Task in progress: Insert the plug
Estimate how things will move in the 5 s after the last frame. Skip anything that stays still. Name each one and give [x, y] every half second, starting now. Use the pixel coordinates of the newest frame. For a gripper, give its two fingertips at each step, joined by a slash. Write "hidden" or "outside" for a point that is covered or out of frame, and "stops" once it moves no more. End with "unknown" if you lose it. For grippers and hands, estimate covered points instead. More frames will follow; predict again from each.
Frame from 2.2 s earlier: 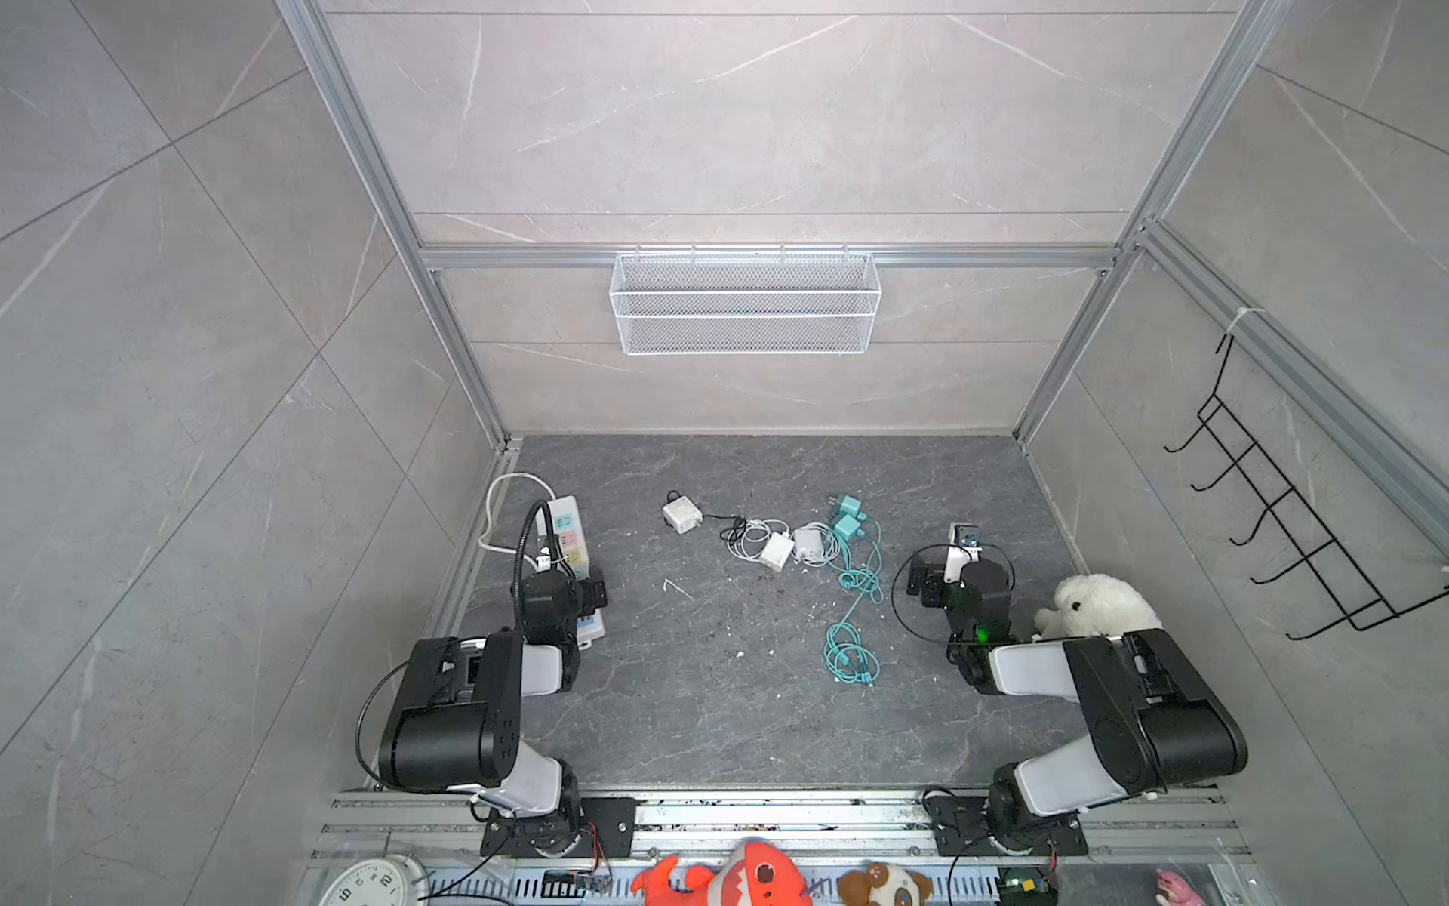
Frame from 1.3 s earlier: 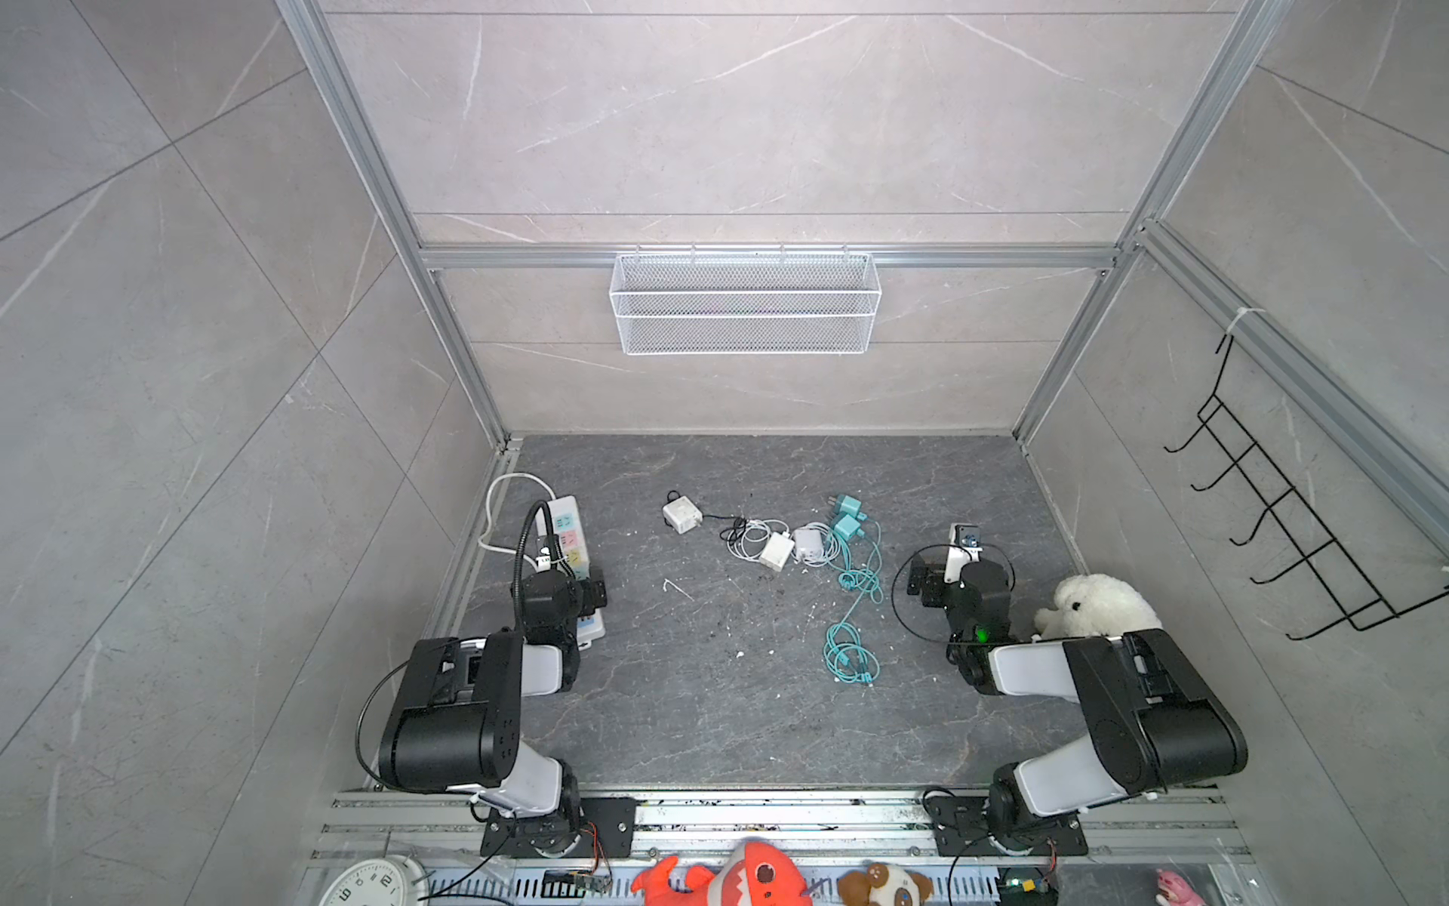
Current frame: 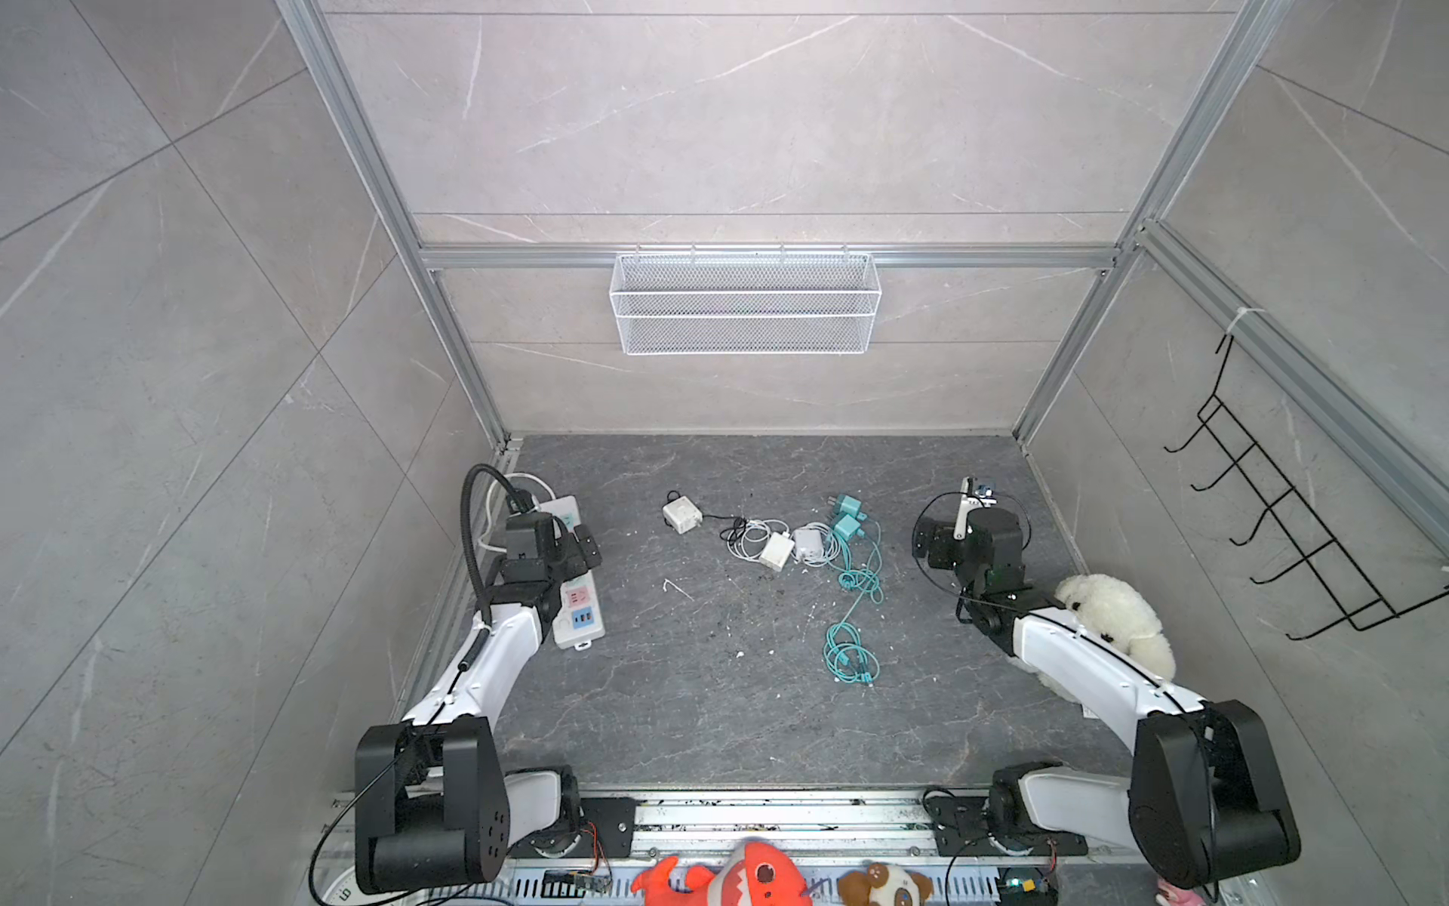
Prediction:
white power strip with coloured sockets: [570, 573] [570, 573] [570, 573] [570, 573] [572, 573] [601, 580] [667, 590] [684, 587] [701, 583] stops
robot's left gripper: [530, 558]/[584, 537] [537, 595]/[587, 565] [548, 555]/[596, 534] [535, 546]/[586, 531] [546, 557]/[595, 542] [572, 564]/[611, 549] [654, 574]/[688, 551] [676, 572]/[708, 546] [677, 571]/[712, 543] [653, 588]/[695, 559] [562, 600]/[603, 559]
robot's right gripper: [922, 519]/[981, 525] [865, 545]/[921, 544] [838, 568]/[893, 562] [833, 577]/[889, 569] [833, 581]/[889, 571] [831, 587]/[886, 576] [801, 606]/[849, 588] [757, 616]/[800, 591] [730, 619]/[770, 589] [706, 616]/[743, 581] [686, 600]/[722, 565]

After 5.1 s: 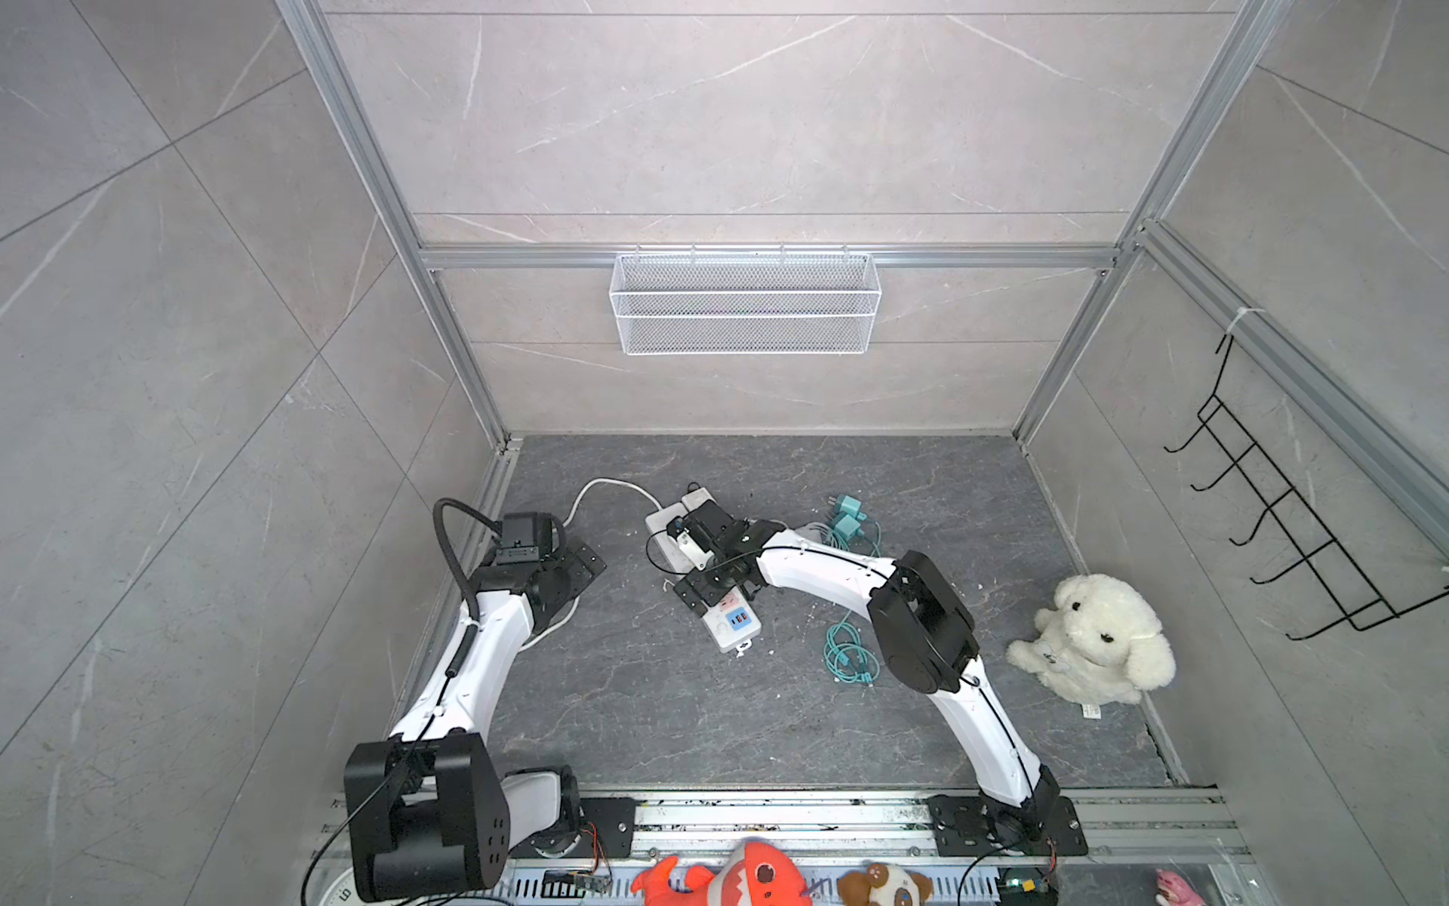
white power strip with coloured sockets: [702, 578] [693, 590] [720, 633] [728, 642] stops
robot's left gripper: [553, 605]/[595, 563] [544, 616]/[588, 575] [546, 616]/[591, 576] [552, 620]/[599, 583] [562, 609]/[615, 579] [633, 547]/[686, 539] [669, 507]/[716, 500] [675, 501]/[717, 488] [673, 509]/[710, 495] [672, 522]/[705, 511] [678, 529]/[703, 522]
robot's right gripper: [685, 599]/[721, 564] [684, 606]/[706, 569] [733, 673]/[745, 628] [735, 667]/[752, 616] [741, 625]/[770, 578] [798, 569]/[845, 550] [839, 563]/[891, 554] [841, 577]/[893, 569] stops

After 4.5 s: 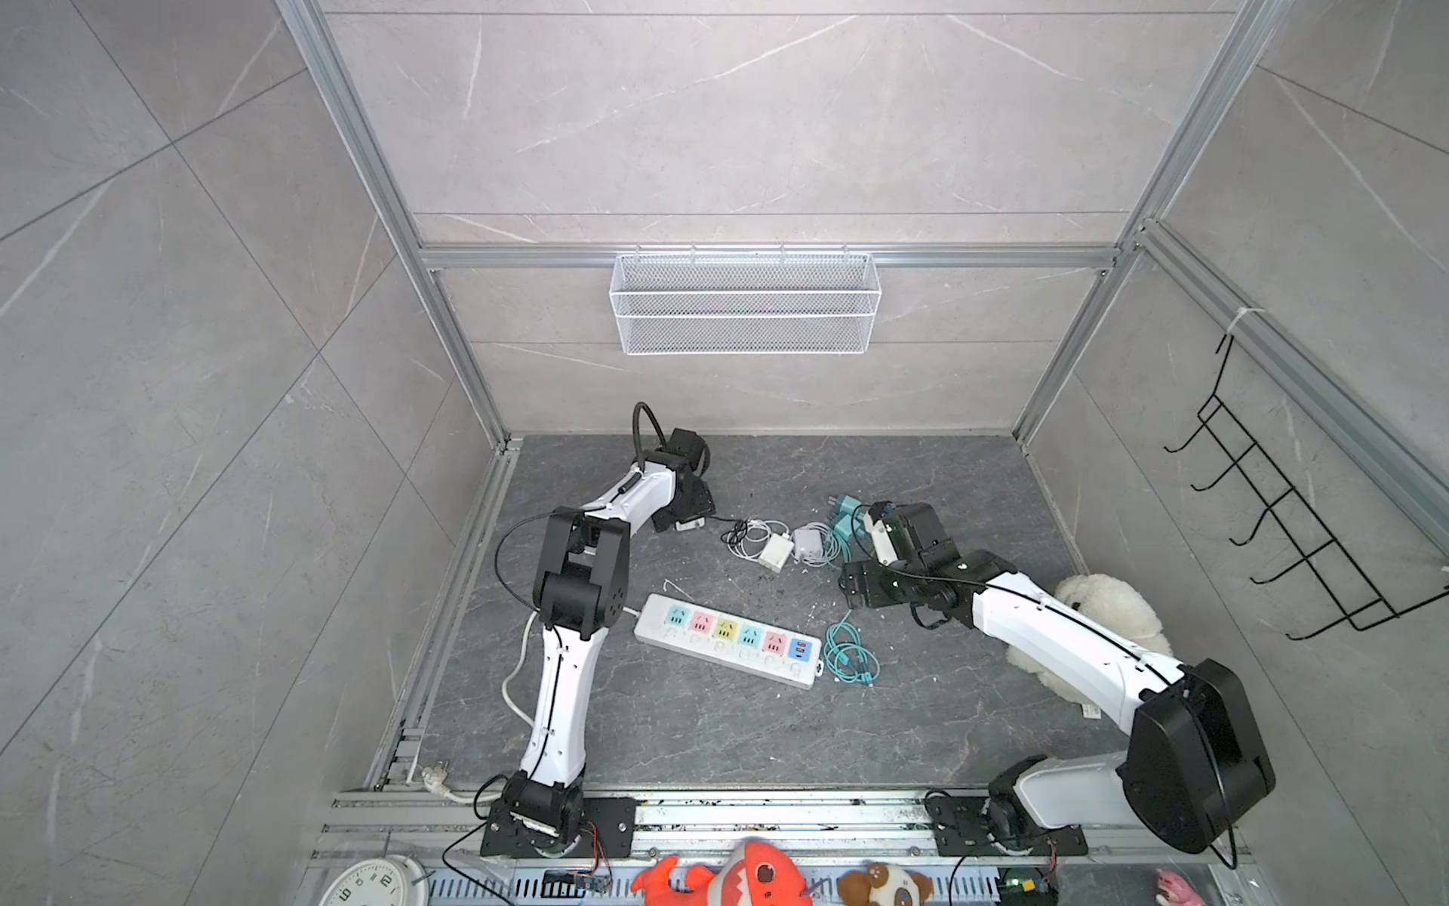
white charger with black cable: [688, 514] [694, 499] [700, 484] [706, 469] [759, 502] [811, 535] [842, 555] [847, 582] [856, 593] stops
robot's left gripper: [672, 522]/[705, 511] [678, 529]/[703, 522] [682, 520]/[709, 523] [689, 478]/[715, 493] [760, 543]/[778, 567] [829, 545]/[842, 574] [835, 544]/[848, 574] [840, 570]/[852, 601] [845, 581]/[858, 614] stops
robot's right gripper: [841, 583]/[891, 575] [840, 582]/[889, 575] [851, 580]/[903, 573] [882, 564]/[937, 562] [923, 576]/[974, 589] [924, 492]/[956, 515] [844, 474]/[865, 485] [859, 534]/[878, 538] [885, 603]/[913, 603] [867, 615]/[898, 614] [842, 604]/[871, 601]

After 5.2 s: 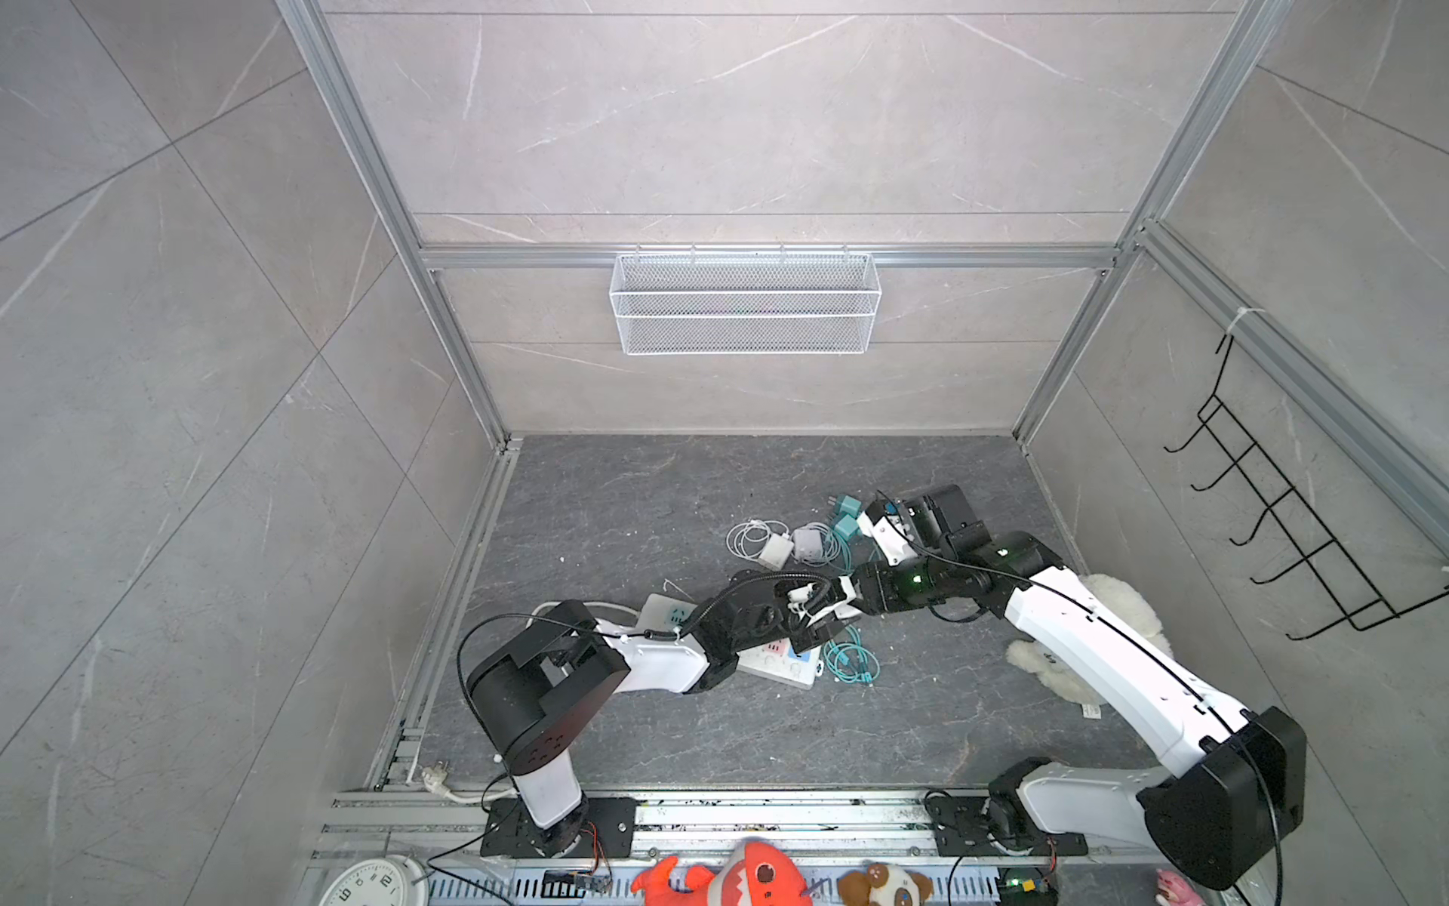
white charger with black cable: [851, 598] [851, 598] [853, 548] [816, 486] [747, 511] [732, 585] [711, 582] [686, 598] hidden hidden hidden
robot's left gripper: [847, 585]/[859, 618] [843, 577]/[859, 616] [821, 545]/[849, 597] [688, 533]/[742, 565] [563, 590]/[630, 586] [552, 605]/[617, 593] [559, 603]/[622, 590] [543, 608]/[607, 589] [537, 616]/[601, 597] [538, 626]/[601, 607] [543, 626]/[604, 608]
robot's right gripper: [840, 597]/[865, 594] [843, 595]/[860, 592] [853, 545]/[871, 542] [814, 471]/[833, 469] [730, 505]/[750, 503] [733, 579]/[754, 579] [701, 563]/[722, 568] [698, 610]/[718, 613] [676, 596]/[697, 601] stops

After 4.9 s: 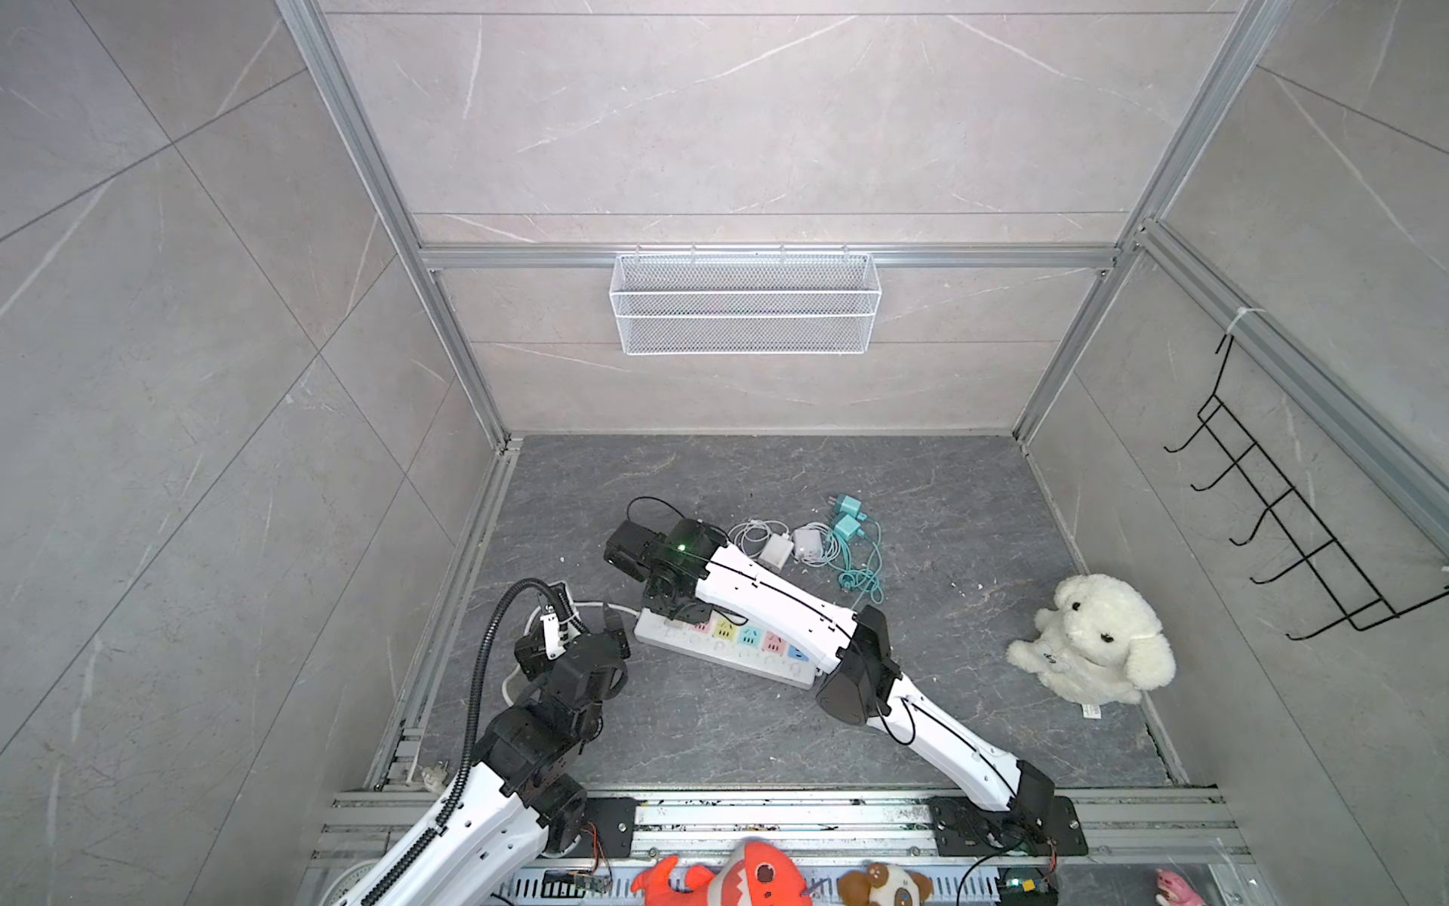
robot's left gripper: [543, 626]/[604, 608] [544, 626]/[605, 608] [544, 624]/[605, 606] [544, 624]/[605, 607] [544, 624]/[605, 608] [543, 623]/[605, 608] [544, 624]/[606, 609] [542, 621]/[607, 606] [525, 617]/[593, 599] [600, 605]/[662, 604] [757, 572]/[805, 603]
robot's right gripper: [673, 602]/[693, 607] [671, 599]/[691, 604] [673, 597]/[693, 602] [681, 600]/[701, 604] [697, 603]/[716, 606] [699, 608]/[718, 611] [696, 608]/[716, 610] [688, 609]/[716, 610] [691, 618]/[724, 618] [812, 669]/[849, 670] [911, 595]/[946, 610]

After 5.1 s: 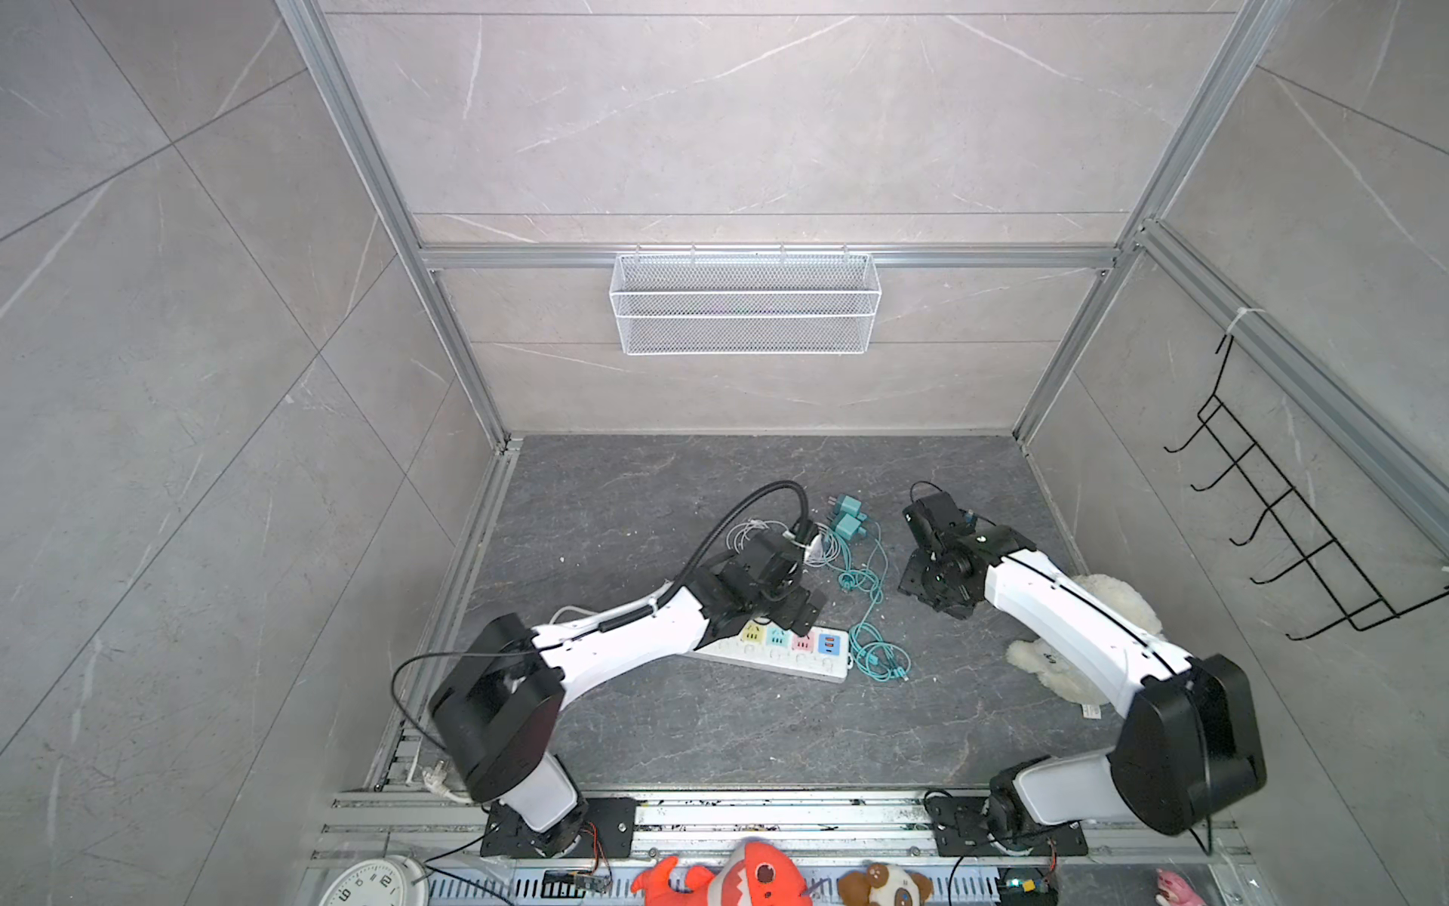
white charger with white cable: [774, 550] [774, 550] [774, 550] [774, 550] hidden hidden hidden hidden hidden [790, 448] [779, 480]
robot's left gripper: [773, 567]/[820, 600] [799, 529]/[842, 557] [739, 506]/[787, 520] [739, 532]/[789, 540] [750, 559]/[794, 567] [751, 558]/[790, 567] [757, 548]/[789, 557] [767, 546]/[790, 555] [761, 542]/[783, 550] [768, 479]/[792, 486] [768, 500]/[791, 512]
robot's right gripper: [912, 584]/[946, 599] [880, 474]/[906, 488] [780, 474]/[801, 478] [809, 525]/[831, 528] [843, 557]/[866, 561] [856, 565]/[879, 570] [860, 573]/[884, 578] [860, 574]/[884, 579] [883, 567]/[907, 574] [912, 567]/[936, 578] [882, 467]/[898, 480]

